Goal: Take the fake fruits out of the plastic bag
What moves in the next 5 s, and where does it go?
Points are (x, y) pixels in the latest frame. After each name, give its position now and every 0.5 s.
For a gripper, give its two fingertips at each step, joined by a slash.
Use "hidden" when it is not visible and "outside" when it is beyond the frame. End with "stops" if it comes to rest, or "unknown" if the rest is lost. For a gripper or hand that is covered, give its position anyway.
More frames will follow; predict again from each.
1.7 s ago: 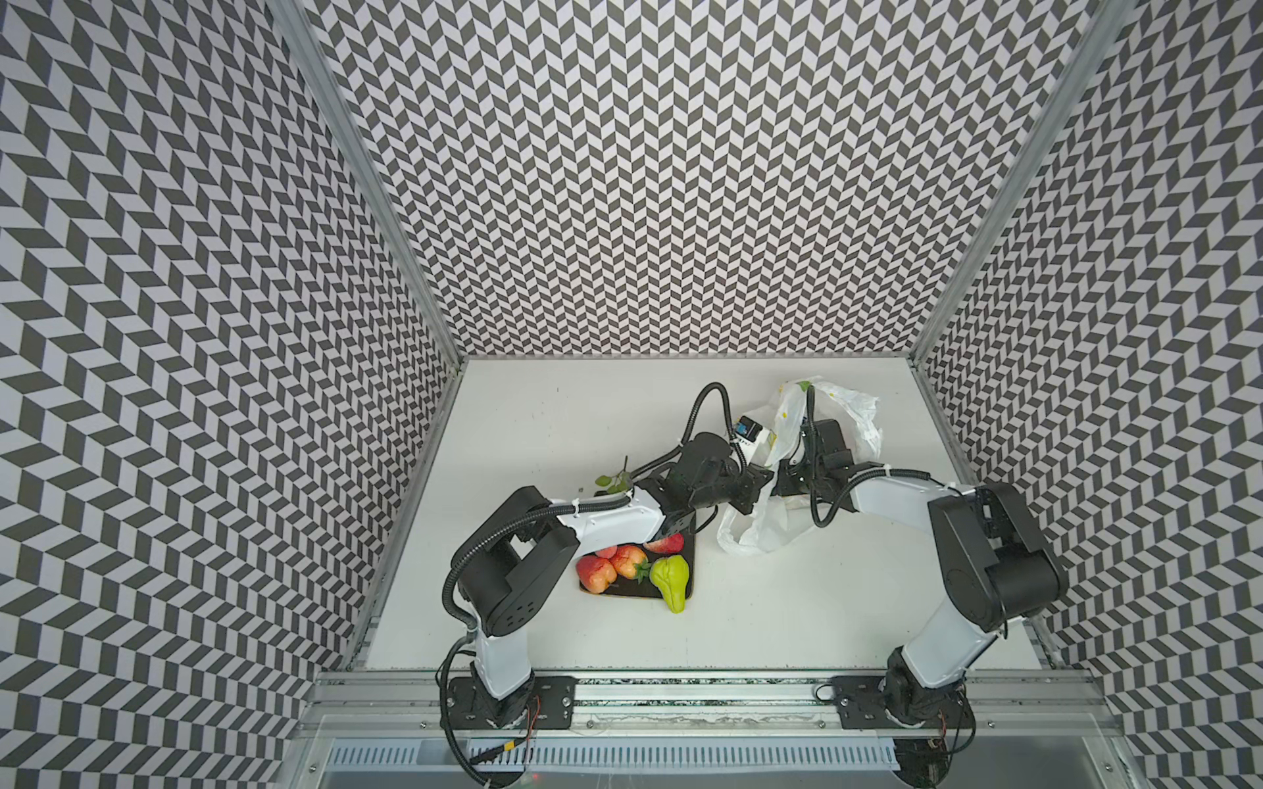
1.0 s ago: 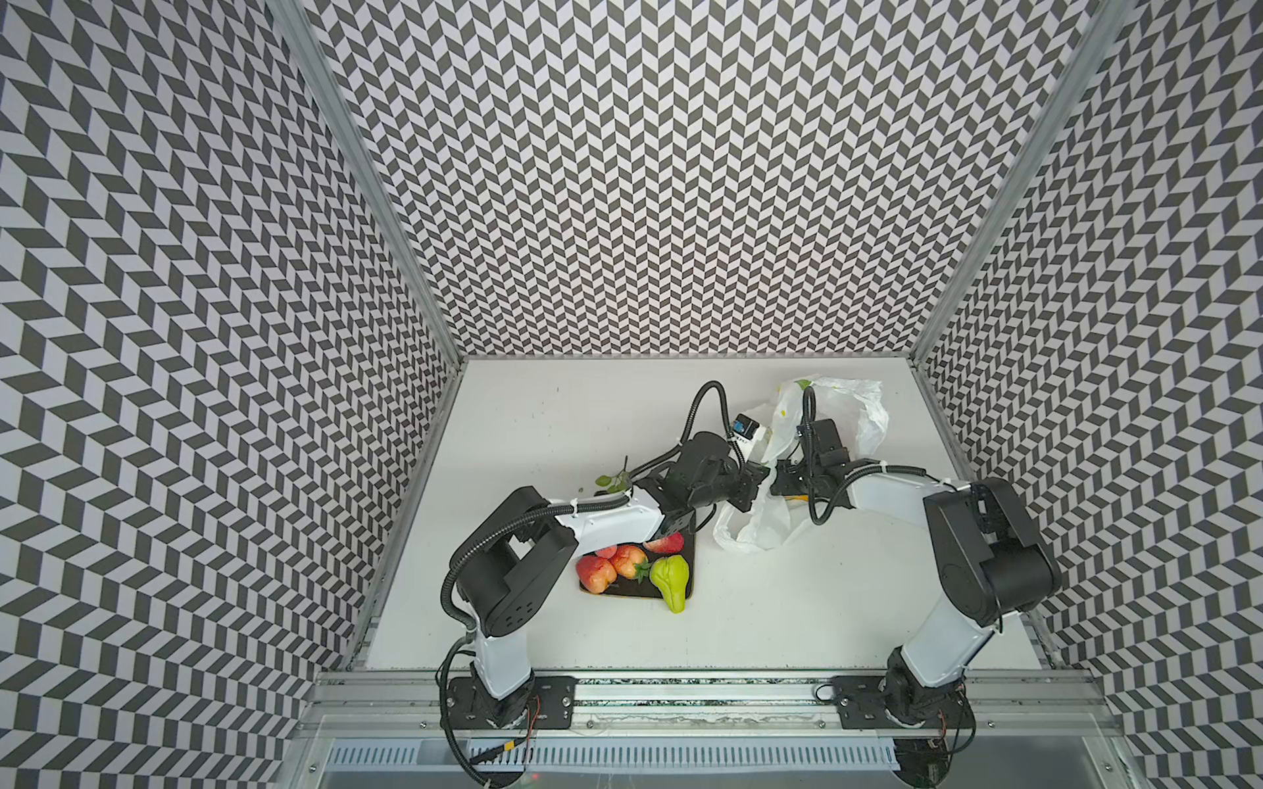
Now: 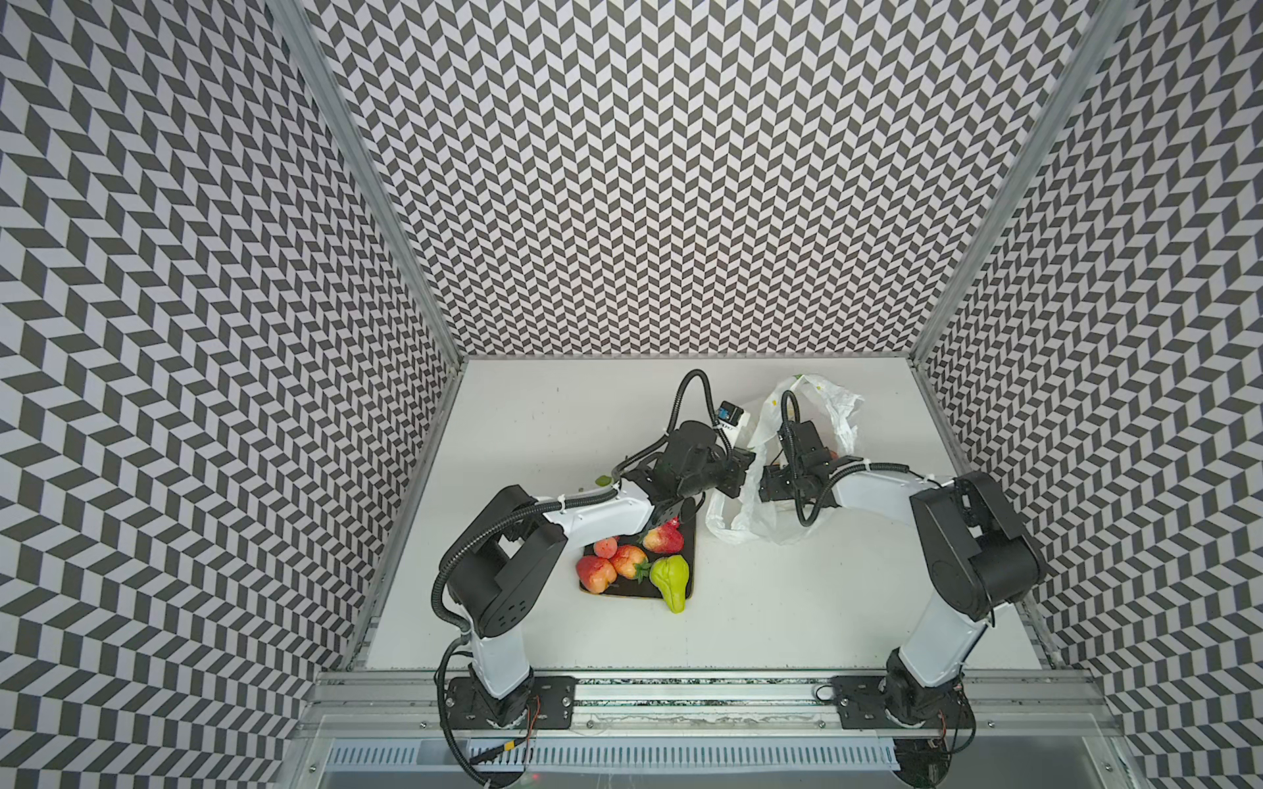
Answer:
yellow-orange fake mango: hidden hidden hidden hidden hidden (783, 473) (795, 468) (809, 462) (736, 471) (639, 507) (637, 521)
left gripper: (756, 454)/(754, 460) (755, 454)/(753, 460) (754, 454)/(752, 460) (754, 452)/(752, 458) (753, 449)/(751, 455) (749, 448)/(749, 454) (737, 441)/(752, 452) (724, 432)/(758, 450) (624, 412)/(653, 416) (523, 460)/(551, 452) (509, 474)/(537, 464)
right gripper: (760, 499)/(766, 469) (760, 495)/(766, 466) (760, 491)/(766, 462) (762, 489)/(766, 459) (765, 485)/(770, 458) (764, 475)/(785, 461) (771, 466)/(799, 457) (780, 456)/(813, 452) (707, 475)/(742, 462) (622, 513)/(645, 495) (620, 521)/(643, 507)

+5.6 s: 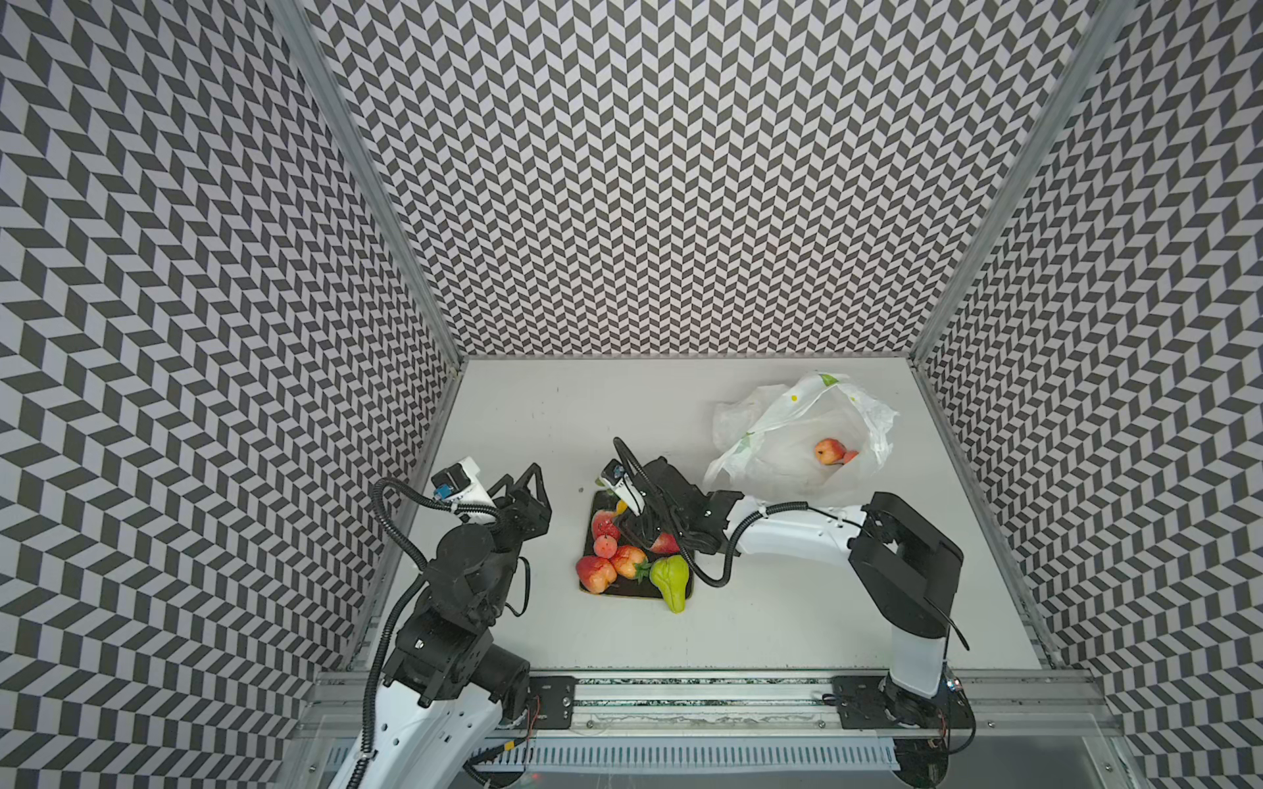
white plastic bag: (799, 444) (799, 444) (799, 444) (799, 444) (818, 445) (840, 460) (846, 465) (845, 466) (843, 465) (845, 458) (848, 444)
left gripper: (509, 475)/(537, 466) (525, 467)/(555, 462) (632, 460)/(668, 465) (706, 455)/(737, 466) (748, 466)/(753, 473) (778, 493)/(776, 499) (792, 506)/(790, 512) (799, 510)/(797, 516) (801, 507)/(799, 513) (799, 503)/(797, 509) (797, 481)/(795, 486)
right gripper: (618, 525)/(643, 511) (622, 491)/(651, 479) (760, 454)/(792, 451) (795, 461)/(813, 437) (819, 465)/(841, 434) (822, 470)/(844, 442) (825, 467)/(843, 438) stops

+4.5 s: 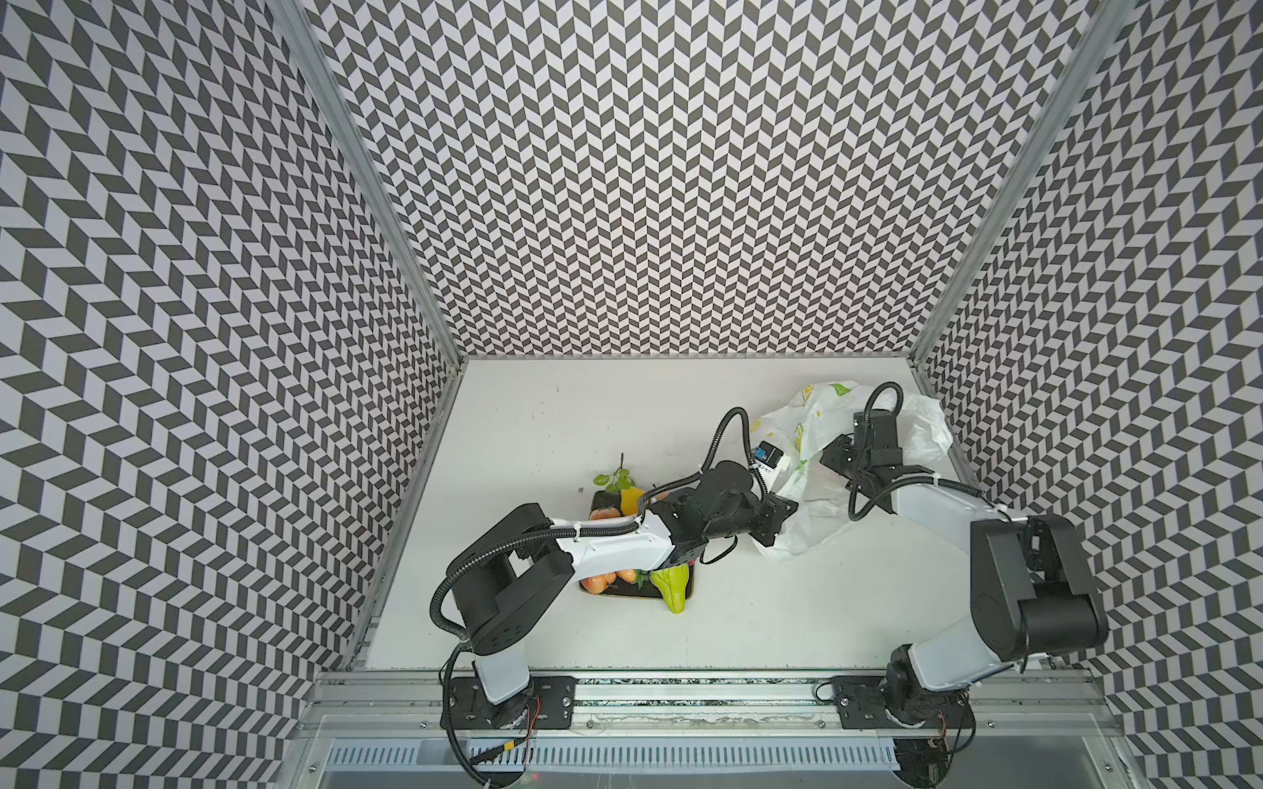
white plastic bag: (845, 458) (848, 444) (852, 431) stops
red fake fruit: hidden hidden (837, 462) (848, 459) (858, 459) (801, 471) (717, 496) (655, 529) (647, 529) (648, 541) (649, 544)
left gripper: (799, 503)/(797, 509) (797, 481)/(795, 486) (794, 458)/(792, 464) (793, 454)/(791, 460) (784, 451)/(795, 460) (703, 434)/(730, 441) (607, 429)/(640, 430) (551, 458)/(582, 450) (553, 462)/(586, 454) (557, 460)/(591, 453) (591, 457)/(626, 456)
right gripper: (821, 458)/(837, 440) (821, 458)/(838, 443) (821, 458)/(839, 447) (832, 456)/(852, 450) (841, 456)/(864, 452) (782, 473)/(808, 464) (700, 506)/(726, 489) (643, 544)/(665, 523) (635, 544)/(657, 523) (640, 540)/(665, 520) (680, 500)/(712, 490)

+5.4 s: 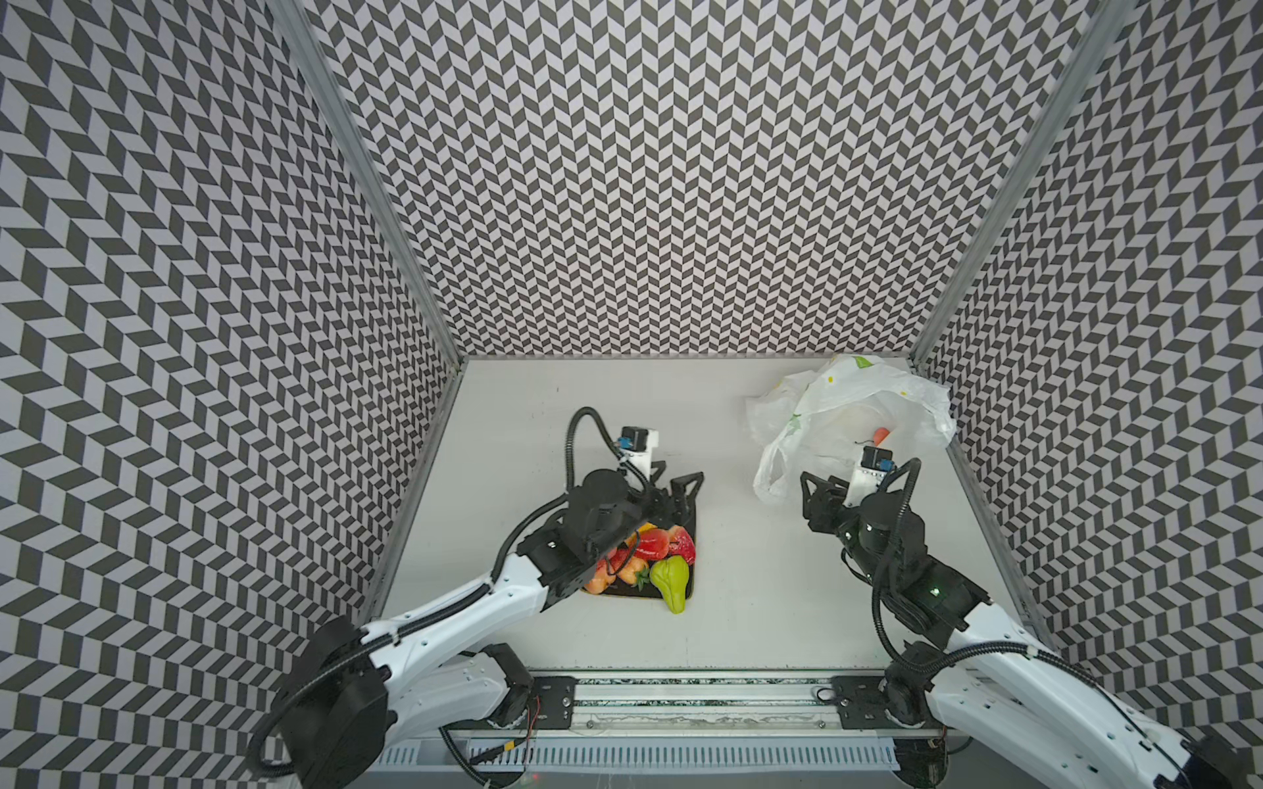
white plastic bag: (849, 424) (849, 424) (854, 428) (868, 447) (890, 471) (889, 478) (885, 484) (872, 486) (866, 479) (875, 478) (876, 469)
small pink fruit with stem: (880, 436) hidden hidden (887, 447) (892, 469) hidden hidden hidden hidden hidden hidden
left gripper: (665, 462)/(705, 475) (764, 462)/(795, 473) (787, 455)/(799, 462) (797, 481)/(795, 486) (819, 504)/(817, 509) (830, 516)/(828, 522) (839, 527)/(837, 533) (841, 530)/(839, 536) (842, 527)/(840, 533) (836, 521)/(834, 527) (823, 514)/(821, 520)
right gripper: (801, 473)/(835, 475) (825, 473)/(837, 454) (836, 469)/(855, 444) (863, 493)/(886, 468) (879, 492)/(901, 471) (874, 487)/(896, 468) (868, 484)/(889, 466) (860, 484)/(877, 464) (857, 476)/(873, 456) (859, 469)/(878, 449) (862, 469)/(880, 446)

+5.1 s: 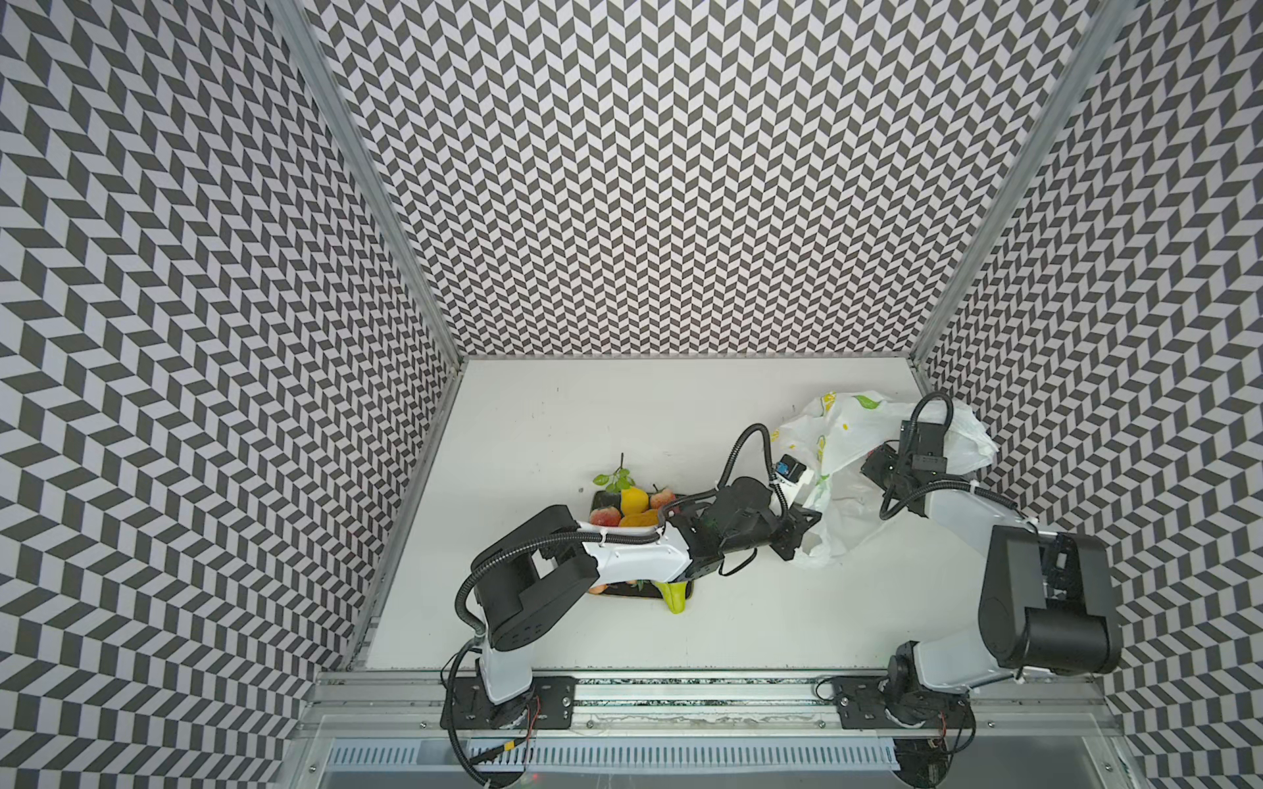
white plastic bag: (876, 467) (877, 486) (867, 498) (863, 493) (871, 475) (877, 453) (876, 432) (869, 425) stops
small pink fruit with stem: hidden hidden hidden hidden hidden hidden (872, 471) (881, 477) (843, 476) (765, 486) (687, 497)
left gripper: (821, 513)/(819, 519) (847, 544)/(845, 550) (862, 567)/(860, 573) (856, 559)/(854, 565) (836, 528)/(834, 534) (820, 491)/(818, 497) (809, 454)/(807, 460) (802, 456)/(816, 461) (746, 434)/(778, 439) (659, 444)/(694, 444) (572, 454)/(610, 450)
right gripper: (862, 469)/(880, 446) (877, 474)/(887, 446) (878, 483)/(885, 453) (874, 482)/(882, 455) (866, 470)/(877, 454) (860, 462)/(876, 453) (860, 464)/(878, 460) (868, 469)/(886, 465) (826, 467)/(845, 462) (750, 482)/(768, 474) (675, 497)/(691, 485)

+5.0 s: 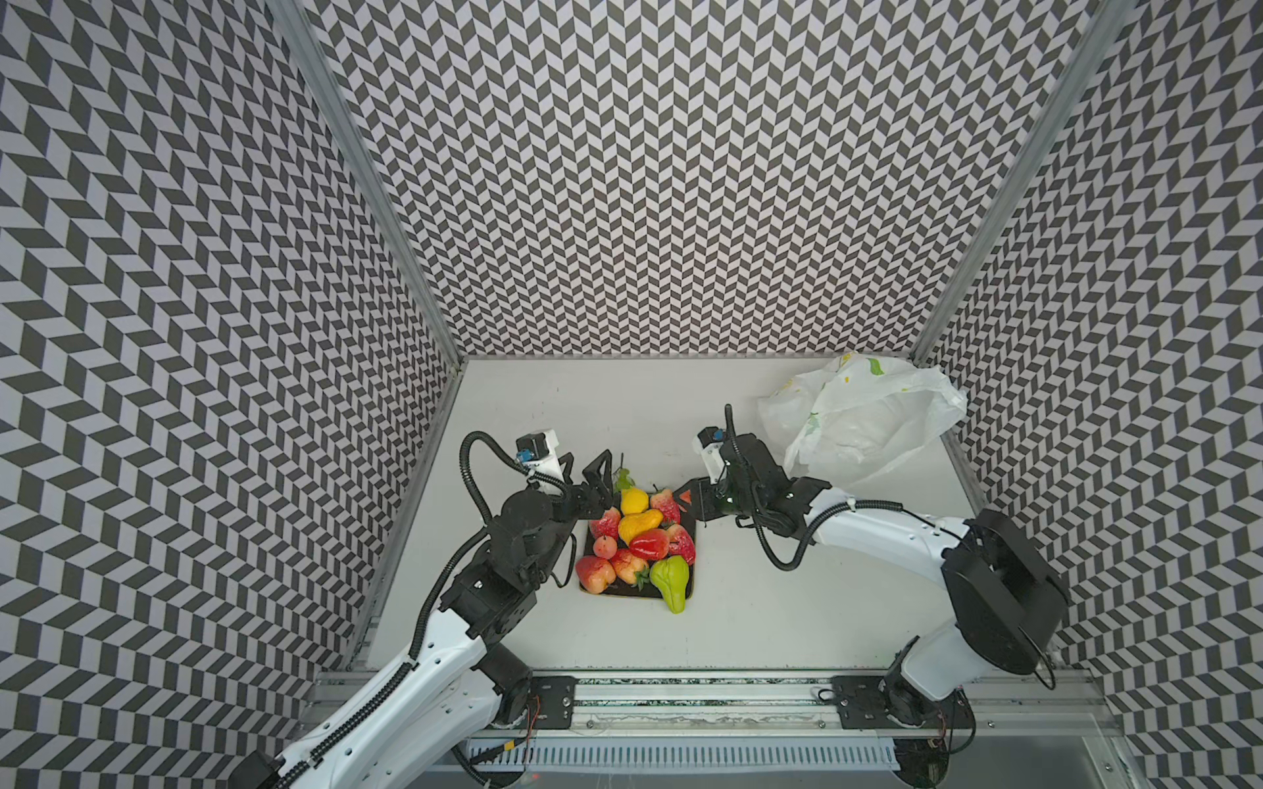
small pink fruit with stem: (687, 497) (662, 487) hidden hidden hidden hidden hidden (615, 556) stops
left gripper: (572, 454)/(610, 450) (557, 458)/(595, 451) (528, 466)/(564, 453) (494, 474)/(530, 455) (483, 479)/(520, 459) (480, 481)/(517, 462) (482, 481)/(519, 461) (494, 477)/(530, 457) (514, 464)/(549, 449) (519, 454)/(551, 448) (505, 456)/(535, 456)
right gripper: (675, 497)/(691, 485) (649, 487)/(666, 476) (628, 514)/(644, 503) (608, 549)/(622, 539) (603, 561)/(618, 550) (601, 564)/(618, 552) (606, 550)/(629, 538) (696, 490)/(727, 485) (829, 472)/(857, 458) (858, 494)/(875, 462) (837, 491)/(843, 456)

